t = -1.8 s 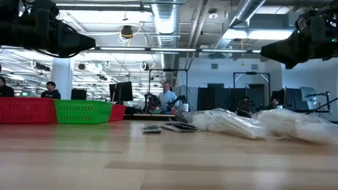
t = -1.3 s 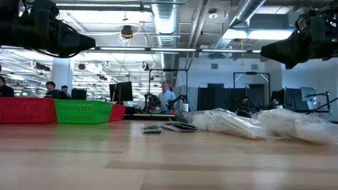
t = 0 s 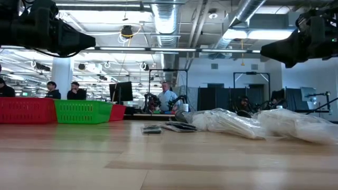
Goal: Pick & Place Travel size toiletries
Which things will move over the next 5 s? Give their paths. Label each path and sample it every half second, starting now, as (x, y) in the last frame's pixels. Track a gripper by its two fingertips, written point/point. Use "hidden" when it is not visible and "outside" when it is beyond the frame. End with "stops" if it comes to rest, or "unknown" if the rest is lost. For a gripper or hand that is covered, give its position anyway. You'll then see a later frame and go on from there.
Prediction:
white vanity pack sachet: (214, 116) (214, 116) (214, 116) (213, 116) (212, 116) (212, 116) (210, 115) (205, 109) (189, 79) (173, 49) (171, 42)
robot's left gripper: (96, 44)/(95, 41) (96, 44)/(96, 40) (98, 50)/(97, 47) (98, 53)/(98, 50) (98, 53)/(98, 50) (98, 53)/(98, 50) (98, 53)/(98, 50) (98, 53)/(98, 50) (98, 54)/(98, 50) (103, 44)/(103, 37) (120, 41)/(122, 34)
robot's right gripper: (260, 48)/(259, 51) (256, 45)/(256, 47) (243, 66)/(246, 69) (230, 101)/(235, 101) (221, 115)/(224, 115) (224, 117)/(226, 117) (225, 123)/(226, 123) (216, 107)/(216, 107) (197, 64)/(197, 64) (184, 38)/(184, 38) (181, 26)/(181, 26)

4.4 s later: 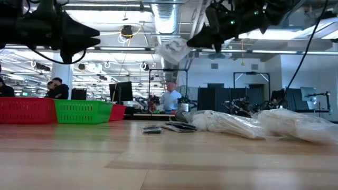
white vanity pack sachet: (174, 51) (172, 44) (170, 37) (167, 30) (168, 30) (169, 30) (168, 32) (160, 41) (141, 59) (123, 75) (111, 83)
robot's left gripper: (101, 42)/(101, 35) (113, 43)/(114, 35) (139, 39)/(142, 32) (149, 39)/(153, 27) (155, 36)/(159, 26) (158, 30)/(158, 30) (158, 33)/(158, 33) (147, 32)/(147, 32) (125, 57)/(125, 57) (117, 66)/(117, 66) (107, 75)/(107, 75)
robot's right gripper: (185, 43)/(185, 43) (181, 28)/(181, 28) (181, 25)/(181, 25) (181, 25)/(181, 25) (181, 25)/(181, 25) (181, 25)/(181, 25) (181, 25)/(181, 25) (184, 33)/(185, 34) (182, 31)/(185, 35) (182, 32)/(185, 35) (182, 34)/(185, 37)

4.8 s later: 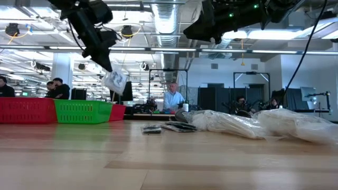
white vanity pack sachet: (115, 82) (106, 84) (103, 90) (102, 95) (105, 97) (106, 98) (108, 100) stops
robot's left gripper: (110, 72)/(110, 72) (103, 74)/(103, 74) (96, 85)/(96, 85) (102, 86)/(102, 86) (105, 89)/(105, 89) (107, 88)/(107, 89) (111, 87)/(109, 89) (113, 82)/(112, 84) (125, 54)/(127, 54) (136, 40)/(137, 38) (139, 57)/(140, 54)
robot's right gripper: (182, 33)/(185, 36) (182, 34)/(185, 37) (182, 34)/(185, 37) (182, 34)/(185, 37) (182, 34)/(185, 37) (183, 36)/(185, 39) (183, 37)/(185, 40) (183, 37)/(185, 40) (201, 71)/(203, 73) (226, 93)/(230, 94) (232, 106)/(238, 106)

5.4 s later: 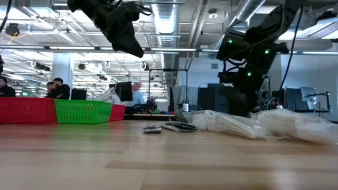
thin clear toiletry packet: hidden hidden hidden hidden hidden hidden hidden (242, 112) (214, 90) (178, 62) (168, 44)
robot's left gripper: (142, 56)/(143, 54) (143, 56)/(143, 53) (143, 56)/(143, 53) (143, 56)/(143, 53) (143, 55)/(144, 53) (143, 55)/(144, 53) (144, 55)/(144, 52) (144, 54)/(145, 52) (146, 52)/(147, 49) (150, 46)/(151, 44) (148, 31)/(149, 28)
robot's right gripper: (229, 121)/(236, 120) (226, 116)/(233, 114) (241, 118)/(247, 114) (253, 122)/(257, 117) (258, 123)/(258, 119) (259, 125)/(255, 121) (258, 128)/(257, 127) (244, 117)/(244, 117) (203, 87)/(203, 87) (174, 62)/(174, 62) (163, 42)/(163, 42)

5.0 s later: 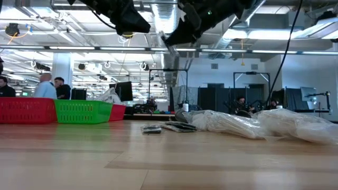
thin clear toiletry packet: (168, 44) (160, 29) (158, 28) (158, 29) (155, 32) (123, 43) (85, 59) (53, 78) (41, 89) hidden hidden
robot's left gripper: (148, 31)/(149, 28) (149, 29)/(150, 26) (156, 20)/(156, 16) (157, 20)/(156, 19) (155, 23)/(155, 23) (125, 31)/(125, 31) (86, 55)/(87, 55) (65, 73)/(65, 73) (47, 88)/(48, 88) (42, 92)/(44, 94) (71, 85)/(73, 85)
robot's right gripper: (163, 42)/(163, 42) (157, 29)/(157, 29) (154, 26)/(154, 26) (154, 26)/(154, 26) (155, 29)/(156, 31) (166, 48)/(168, 54) (170, 62)/(171, 67) (170, 70)/(171, 74) (172, 72)/(172, 76) (172, 71)/(171, 75) (188, 81)/(187, 84)

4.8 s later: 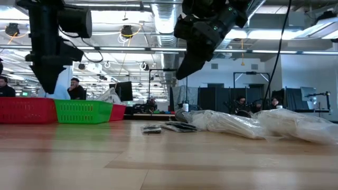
clear bag with white contents: (209, 121) (209, 121) (209, 121) (209, 121) (208, 121) (209, 121) (204, 119) (203, 116) (201, 115) (200, 118) (200, 119)
robot's left gripper: (49, 91)/(52, 93) (96, 68)/(98, 66) (101, 72)/(103, 70) (98, 81)/(100, 80) (101, 79)/(103, 78) (102, 78)/(104, 77) (104, 77)/(106, 76) stops
robot's right gripper: (178, 76)/(177, 79) (201, 89)/(199, 93) (216, 101)/(215, 104) (221, 110)/(220, 112) (220, 117)/(220, 119) (219, 121)/(219, 122) (211, 113)/(211, 113) (209, 106)/(209, 106) (205, 105)/(205, 105) (203, 106)/(203, 107) (199, 105)/(199, 105)

